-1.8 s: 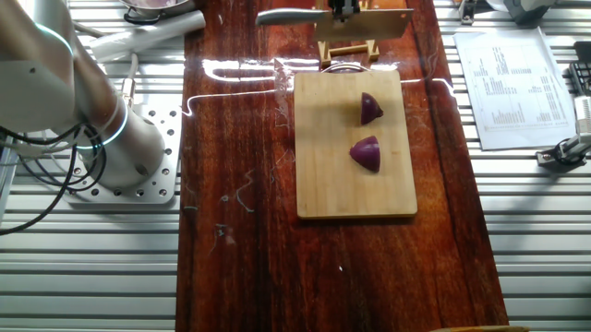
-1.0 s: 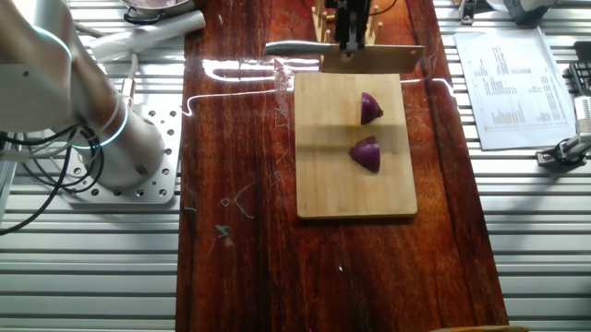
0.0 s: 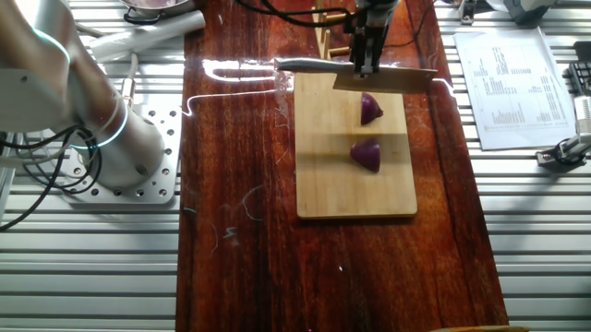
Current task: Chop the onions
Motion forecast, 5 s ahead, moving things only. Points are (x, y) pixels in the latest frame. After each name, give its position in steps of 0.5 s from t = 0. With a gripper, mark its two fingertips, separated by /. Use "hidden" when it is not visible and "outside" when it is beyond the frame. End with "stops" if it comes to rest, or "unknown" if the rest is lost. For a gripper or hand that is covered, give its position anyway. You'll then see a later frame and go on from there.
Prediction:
steel cleaver: (368, 76) (374, 80) (372, 80) (374, 80) (376, 79) (379, 79) (381, 79) stops
gripper: (358, 78)/(358, 79) (364, 83)/(364, 84) (363, 84)/(363, 85) (364, 85)/(364, 85) (365, 84)/(365, 84) (365, 84)/(365, 85) (371, 83)/(371, 83) (371, 85)/(371, 85) (376, 84)/(376, 85) stops

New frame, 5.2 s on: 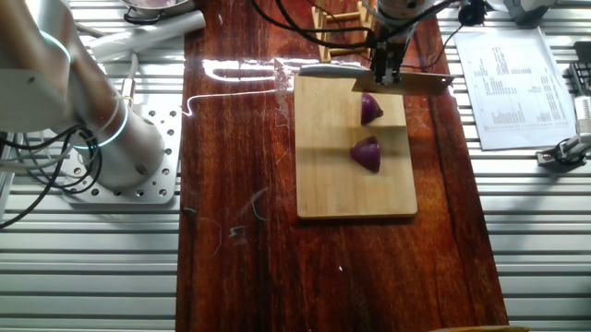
steel cleaver: (386, 80) (386, 83) (385, 86) (383, 88) (379, 89) stops
gripper: (378, 83)/(378, 83) (378, 88)/(378, 88) (377, 90)/(377, 90) (375, 92)/(375, 92) (371, 94)/(371, 95) stops

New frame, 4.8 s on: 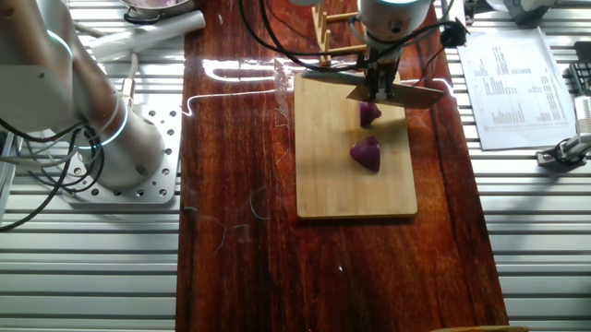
gripper: (374, 98)/(374, 99) (370, 96)/(370, 96) (367, 103)/(367, 103) (369, 102)/(369, 103) (367, 102)/(367, 103) (366, 110)/(366, 110) (367, 109)/(367, 109) (368, 107)/(368, 108) (367, 98)/(369, 114) (367, 93)/(370, 110) (374, 95)/(375, 104)

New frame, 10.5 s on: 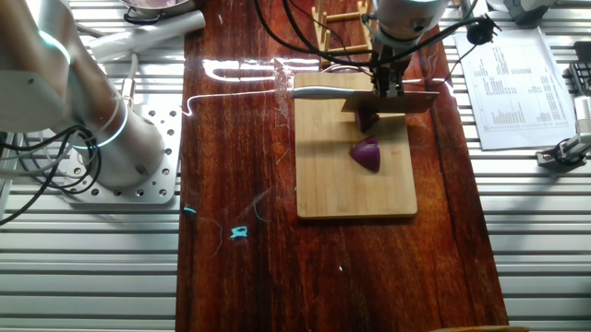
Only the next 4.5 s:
steel cleaver: (372, 100) (372, 100) (372, 100) (372, 100) (372, 101) (369, 100) (361, 94) (350, 93) stops
gripper: (377, 94)/(377, 94) (377, 93)/(377, 93) (377, 93)/(377, 93) (376, 91)/(376, 91) (373, 97)/(373, 97) (374, 97)/(374, 97) (372, 97)/(372, 97) (373, 94)/(373, 94) (374, 89)/(374, 89) (368, 74)/(368, 74)

